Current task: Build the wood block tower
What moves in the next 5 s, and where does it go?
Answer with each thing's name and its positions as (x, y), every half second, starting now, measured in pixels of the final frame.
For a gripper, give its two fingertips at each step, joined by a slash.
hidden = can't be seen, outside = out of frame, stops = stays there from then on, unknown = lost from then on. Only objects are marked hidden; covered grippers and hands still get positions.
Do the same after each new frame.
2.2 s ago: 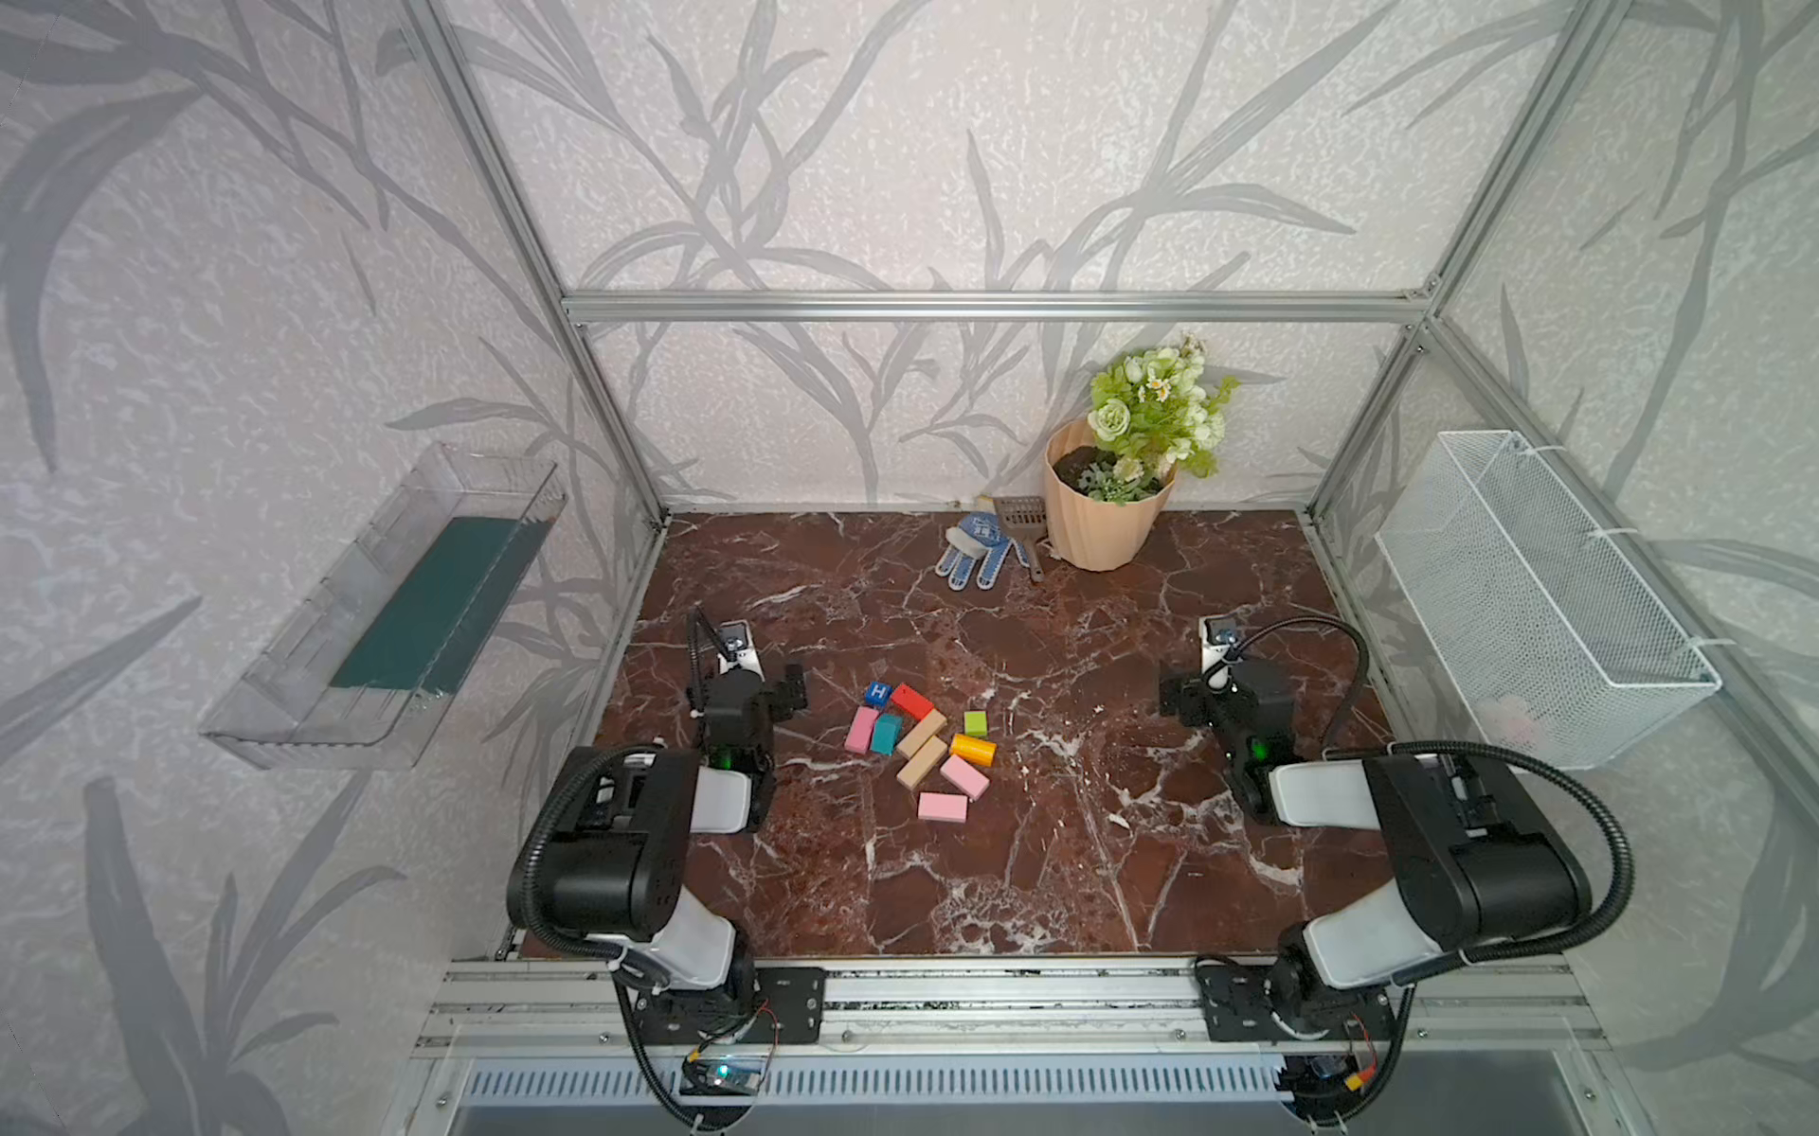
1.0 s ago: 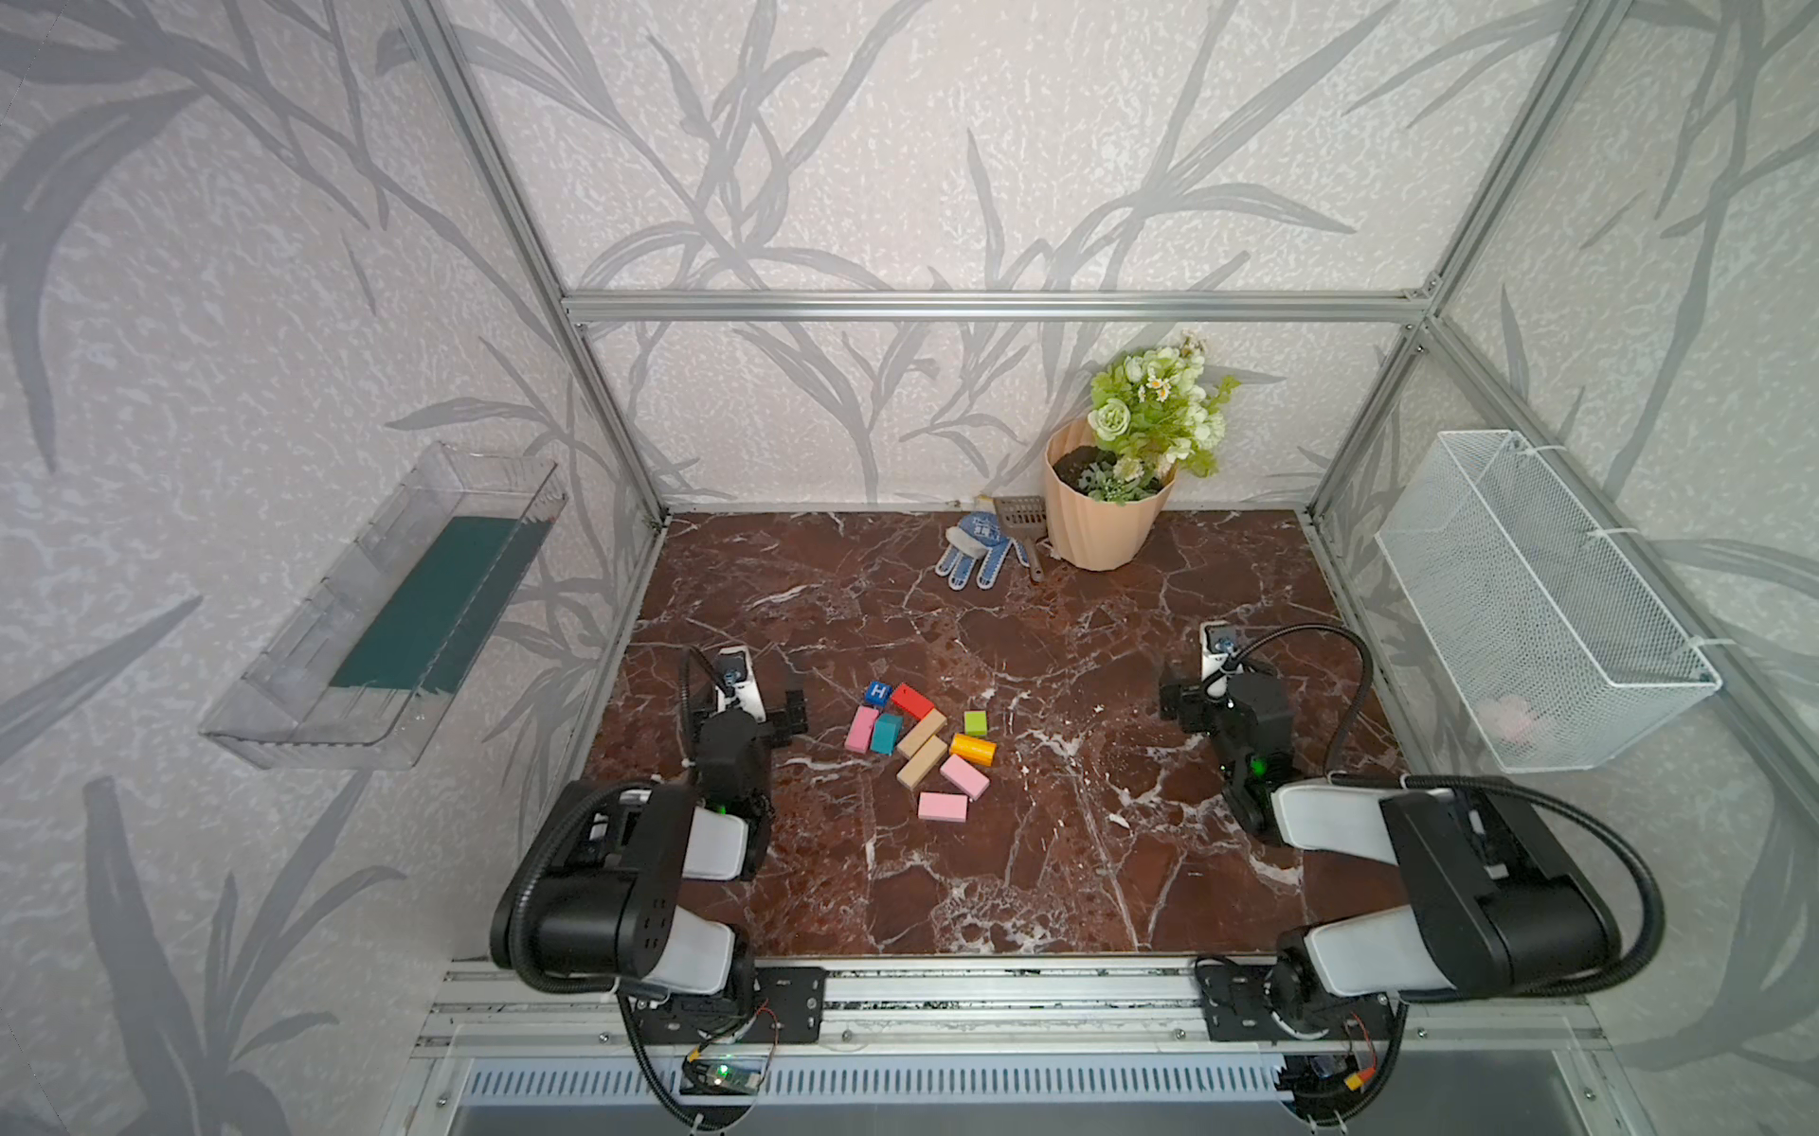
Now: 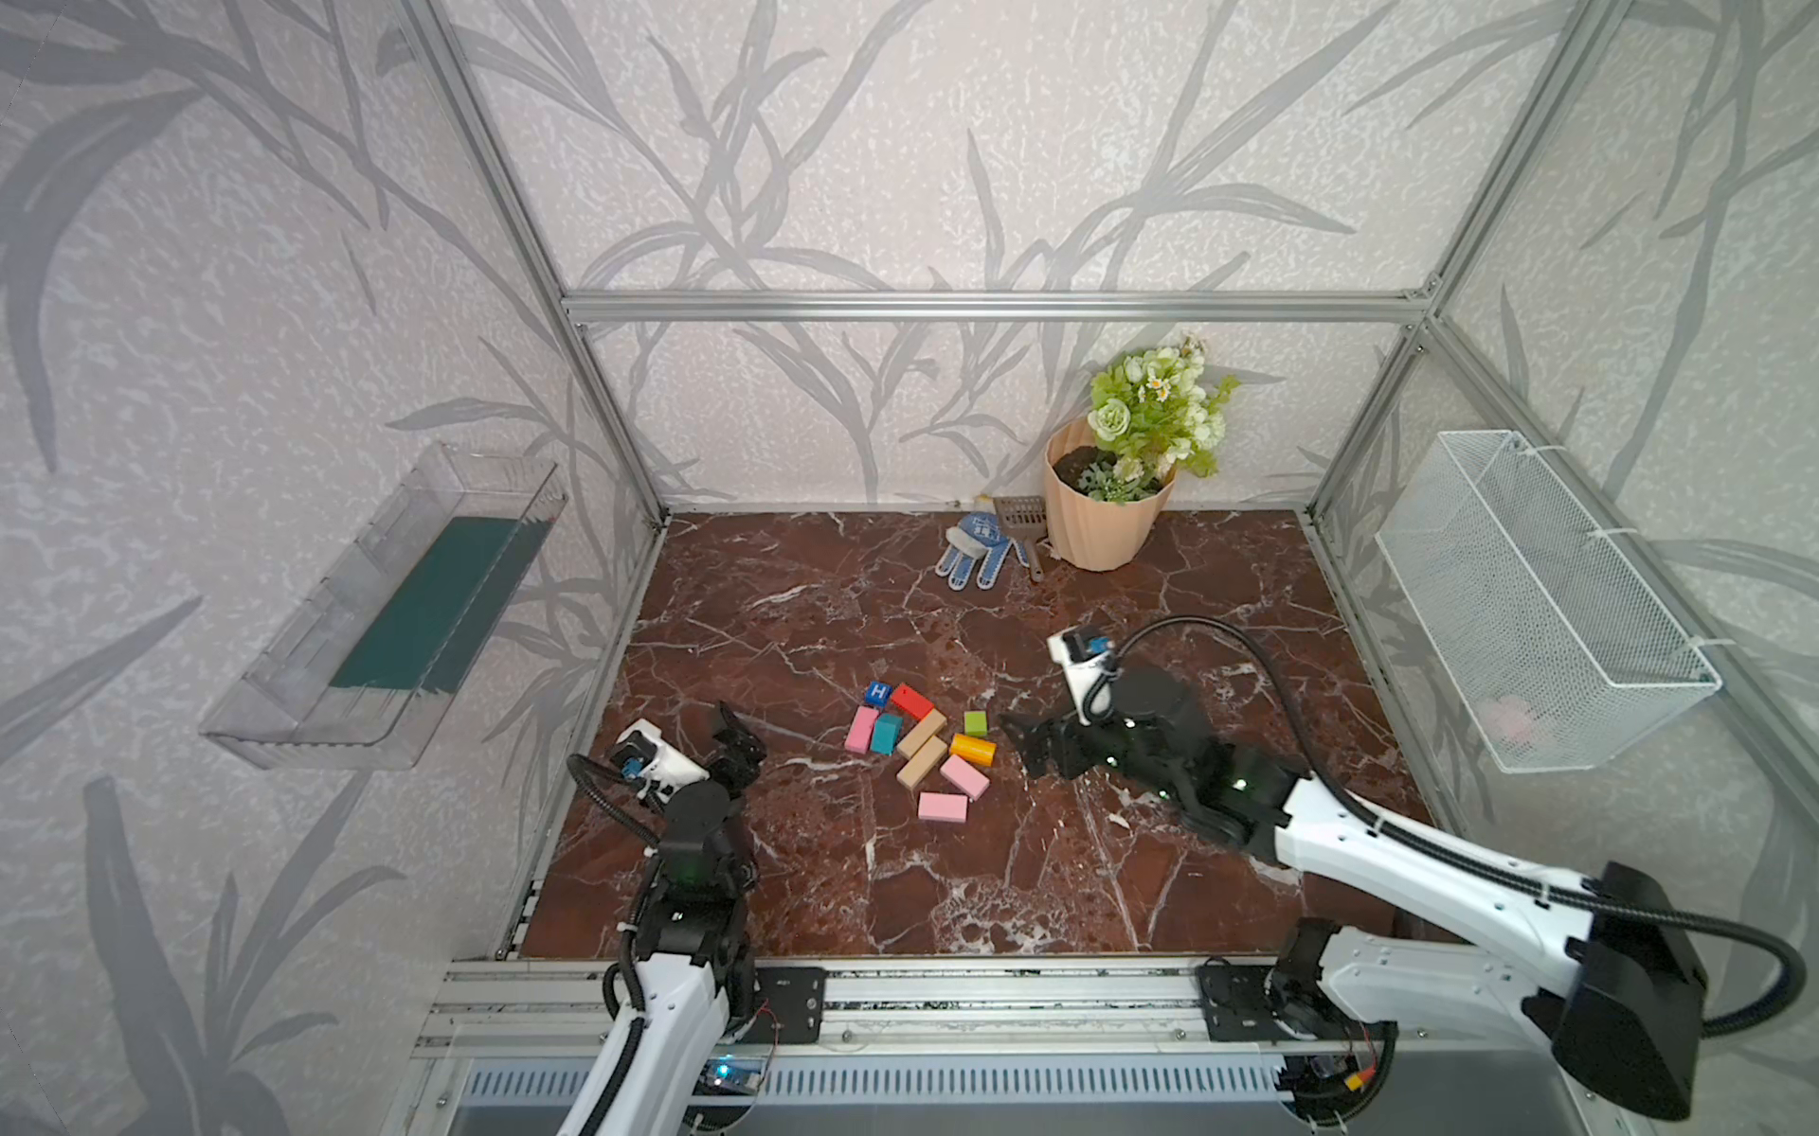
robot's left gripper: (667, 744)/(719, 704) (698, 714)/(757, 678) (763, 670)/(818, 654) stops
robot's right gripper: (1007, 715)/(1067, 685) (904, 774)/(954, 723) (894, 761)/(940, 712) (894, 765)/(940, 717) (898, 755)/(933, 718) (914, 758)/(951, 721) (982, 724)/(1027, 694) (1084, 733)/(1135, 722) (1084, 698)/(1134, 693) (1075, 686)/(1123, 685) (1066, 681)/(1127, 681)

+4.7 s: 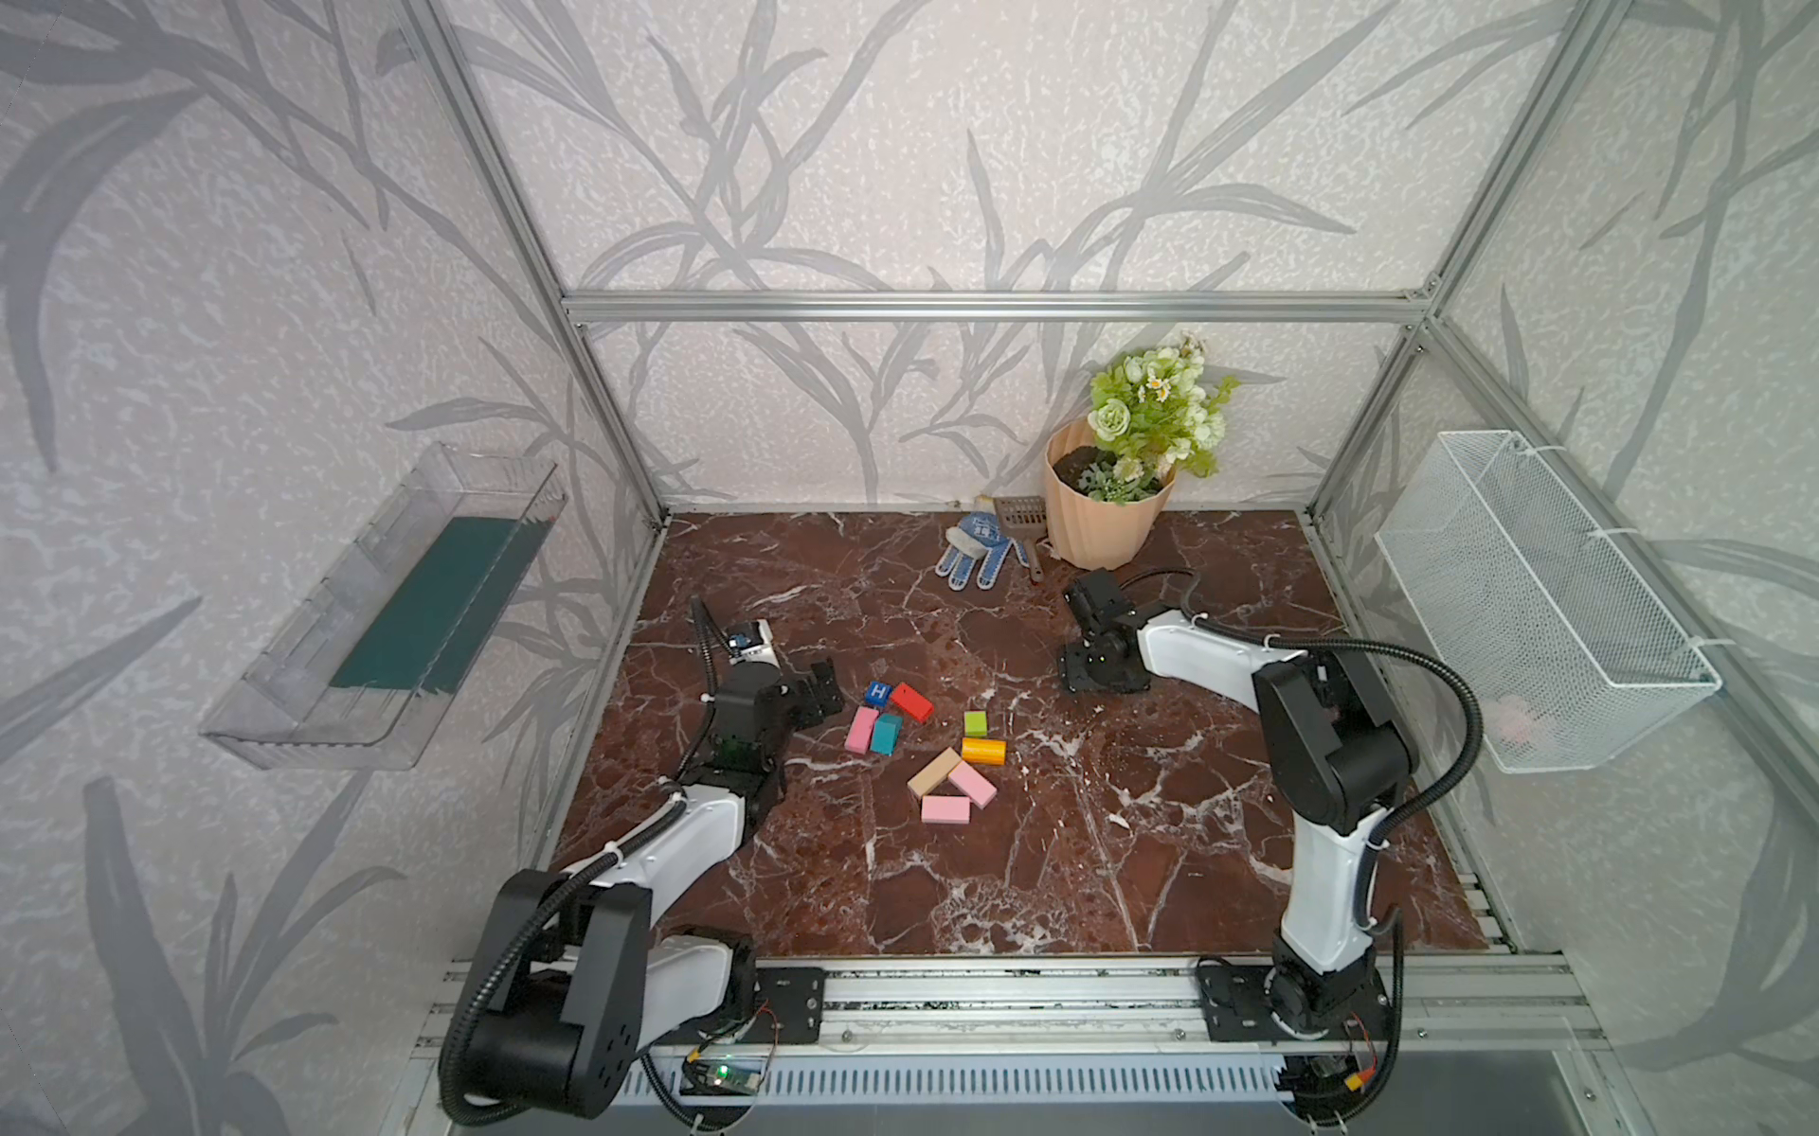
robot's right gripper: (1068, 680)/(1118, 680) (1067, 681)/(1129, 679) (1037, 687)/(1103, 676) (942, 774)/(1001, 734) (901, 818)/(957, 772) (904, 802)/(956, 754) (904, 798)/(956, 753) (903, 797)/(950, 757) (906, 795)/(948, 760) (909, 788)/(951, 754) (1017, 714)/(1066, 698)

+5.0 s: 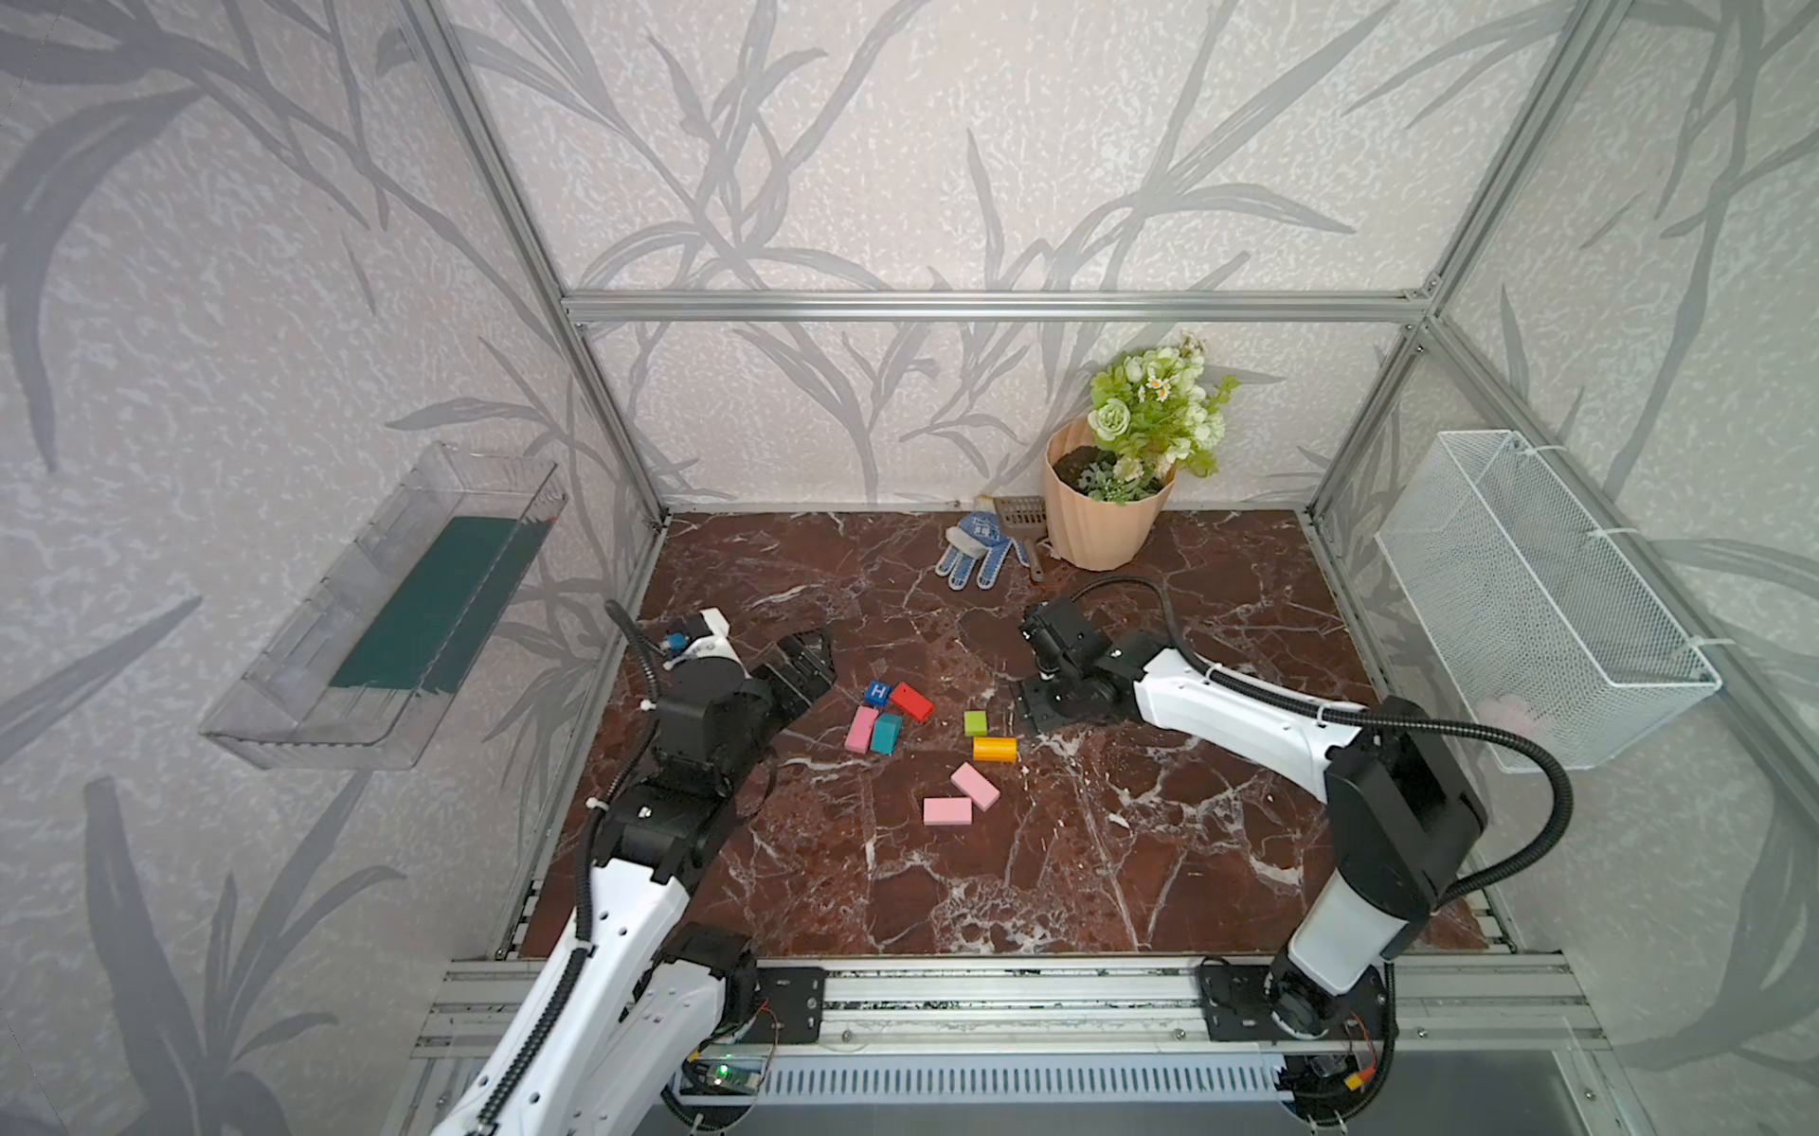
robot's left gripper: (771, 672)/(823, 630) (755, 700)/(806, 660) (764, 700)/(832, 683) (776, 682)/(845, 674) stops
robot's right gripper: (1017, 714)/(1066, 698) (1040, 719)/(1089, 709) (1053, 710)/(1103, 702) (1057, 707)/(1107, 701) (1074, 720)/(1124, 715) (1069, 713)/(1126, 710) (1071, 721)/(1133, 718) (1069, 714)/(1118, 712) stops

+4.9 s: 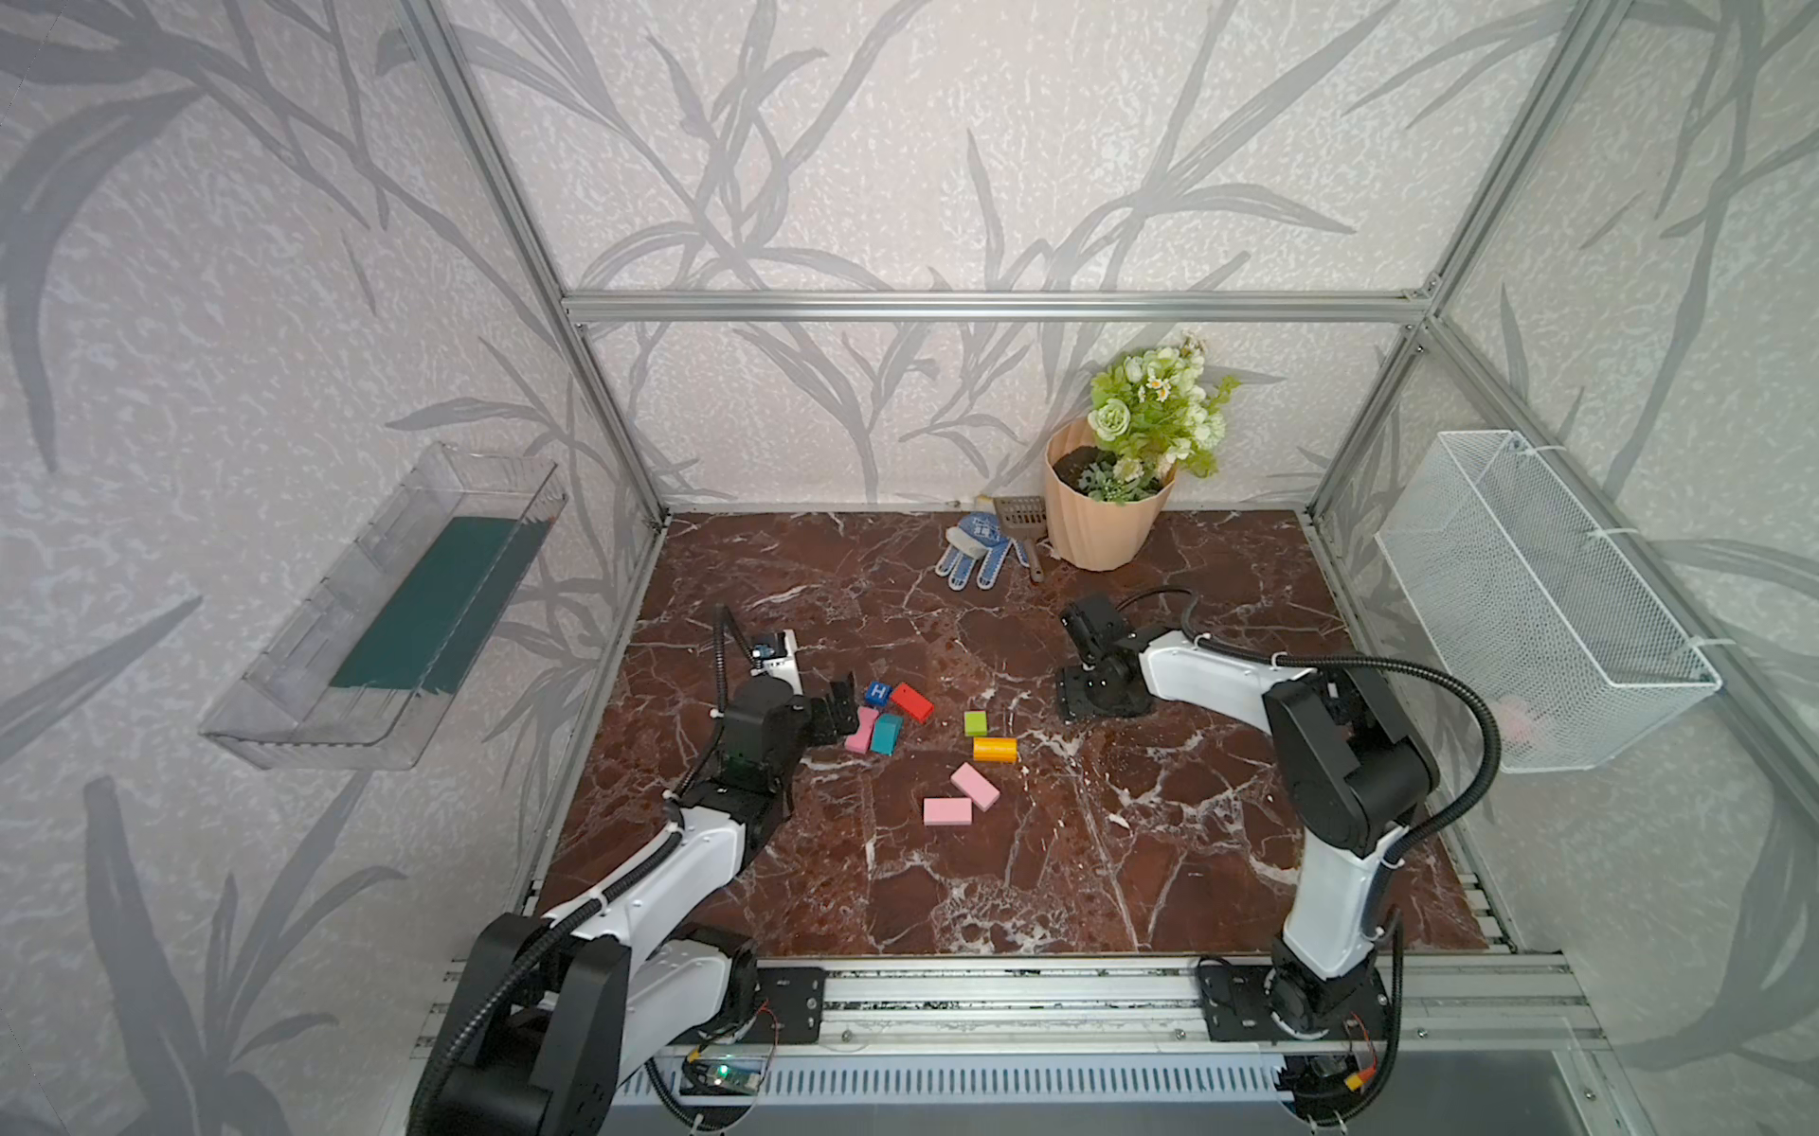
robot's right gripper: (1068, 705)/(1117, 703) (1068, 703)/(1121, 702) (1066, 702)/(1130, 699) (1057, 692)/(1121, 689) (1061, 692)/(1117, 689) (1062, 691)/(1120, 688) (1067, 687)/(1133, 680) (966, 783)/(1019, 737) (934, 834)/(965, 784) (956, 805)/(984, 774) (970, 791)/(995, 769)

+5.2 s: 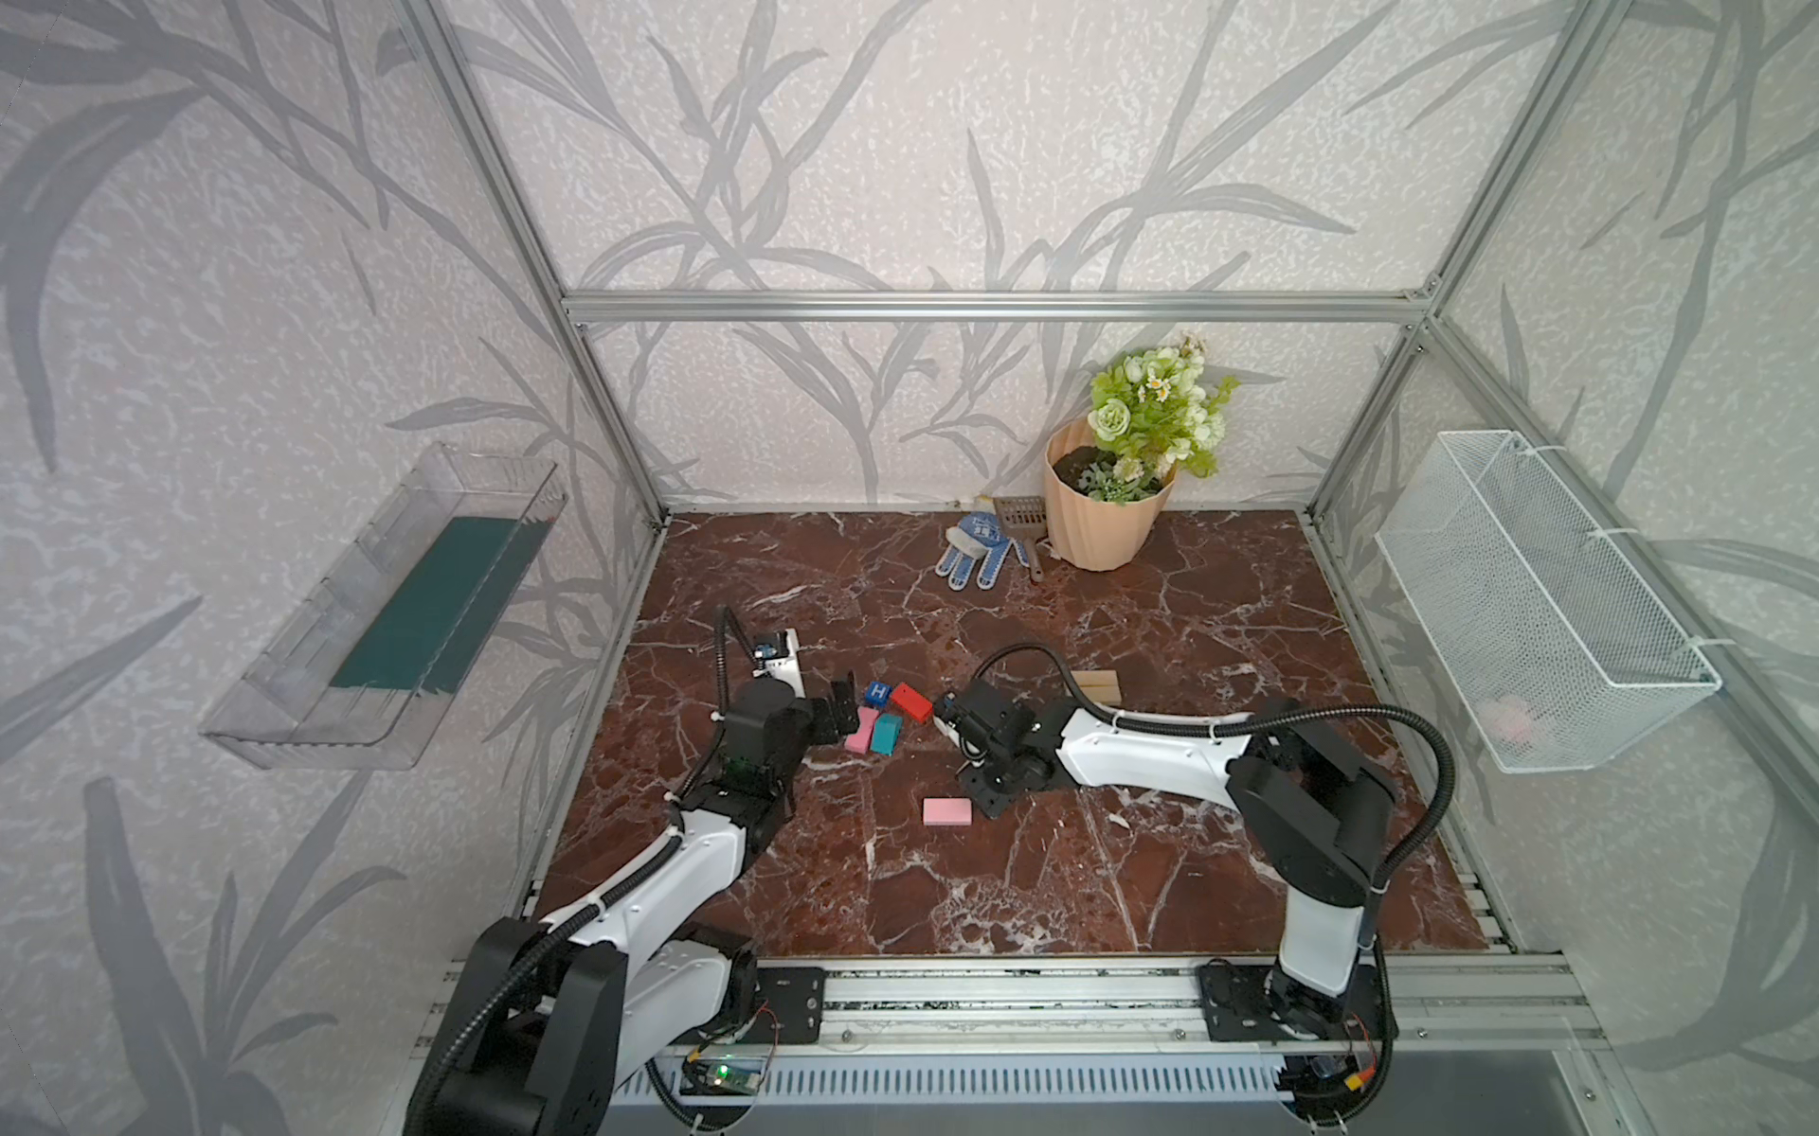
robot's left gripper: (783, 678)/(849, 673) (783, 678)/(848, 673) (783, 679)/(848, 674) (784, 680)/(849, 676) (784, 680)/(849, 675) (786, 681)/(851, 678) (787, 681)/(852, 678) (787, 682)/(852, 678) (788, 682)/(853, 679) (806, 682)/(871, 686) (821, 684)/(886, 694)
robot's right gripper: (971, 795)/(995, 773) (972, 795)/(993, 778) (979, 792)/(995, 780) (1022, 744)/(1040, 735) (1114, 718)/(1135, 716) (1116, 688)/(1137, 688) (1094, 685)/(1114, 684) stops

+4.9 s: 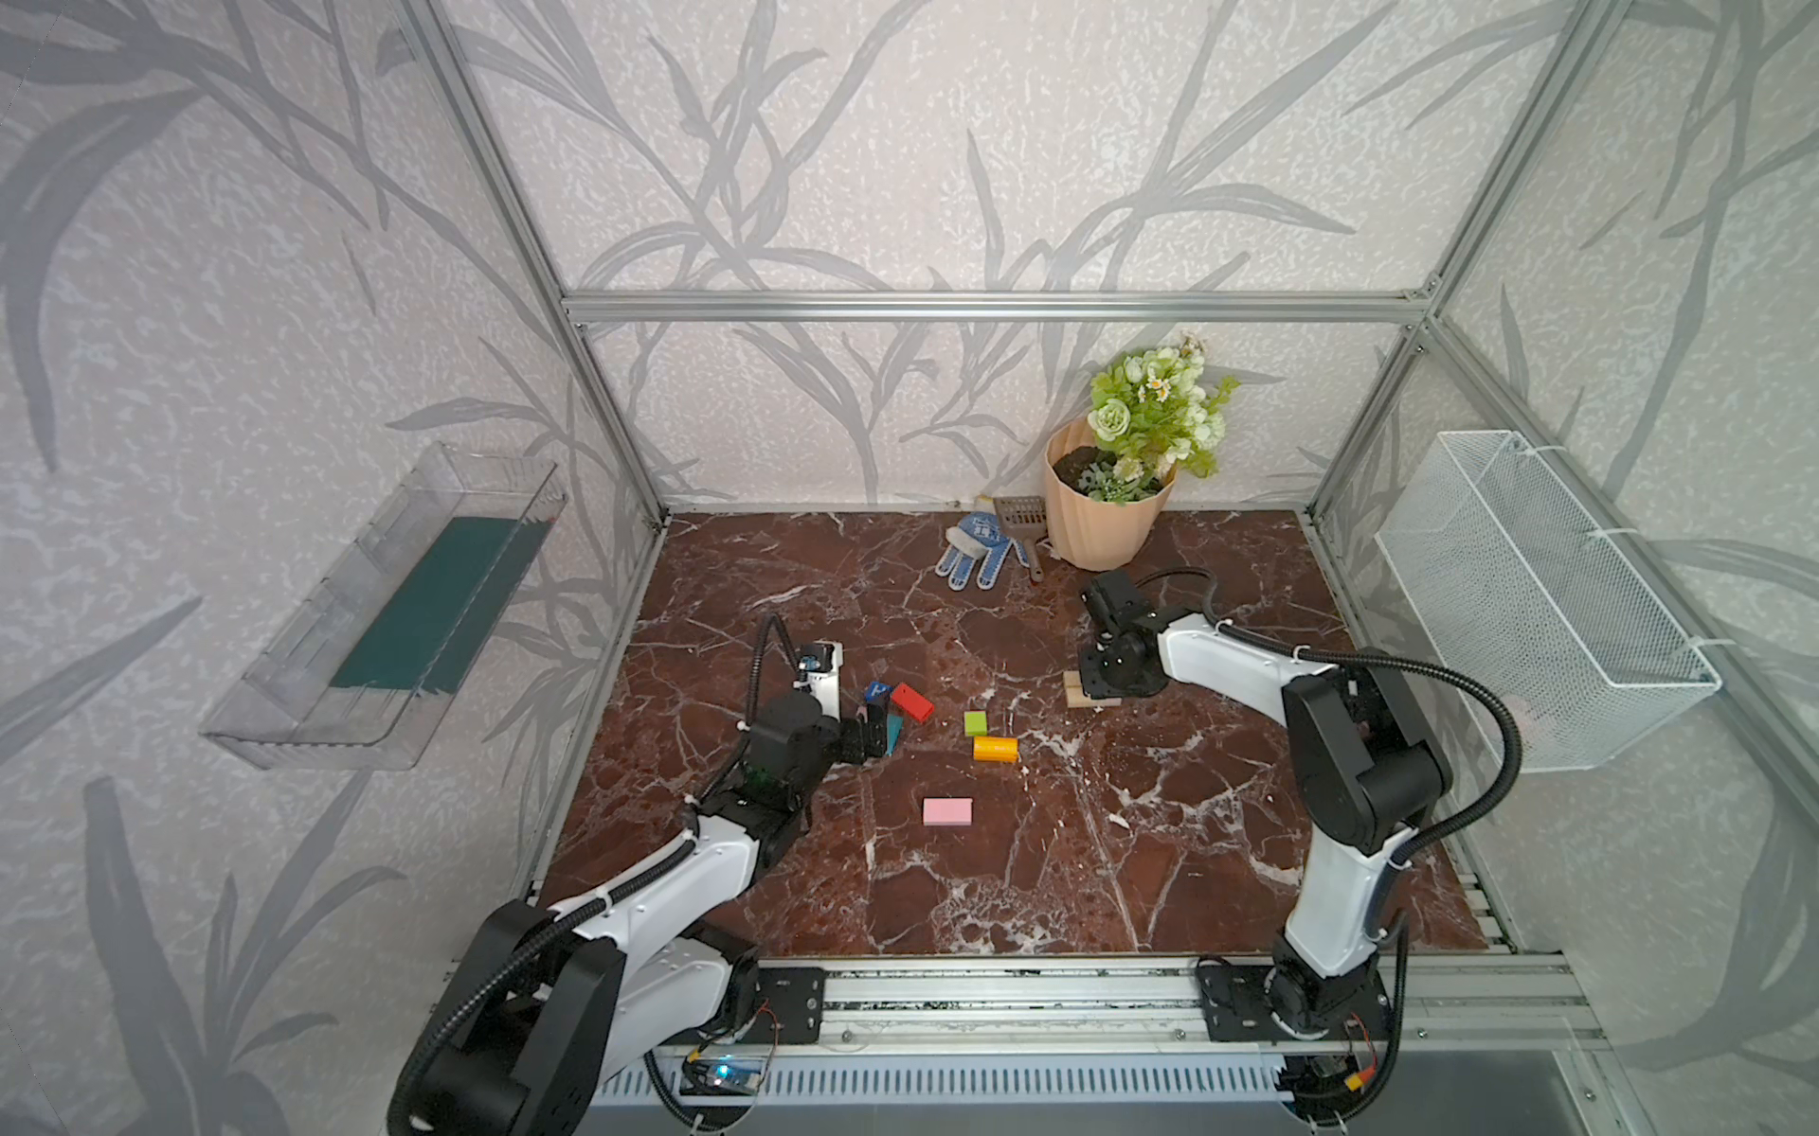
robot's right gripper: (1095, 684)/(1115, 683) (1094, 685)/(1114, 684) (1092, 680)/(1113, 680) (1090, 680)/(1115, 680) (1094, 682)/(1113, 681) (1094, 683)/(1114, 683) (1088, 678)/(1124, 677) (1081, 692)/(1133, 686) (1001, 786)/(1046, 741) (957, 836)/(989, 779) (924, 852)/(949, 802)

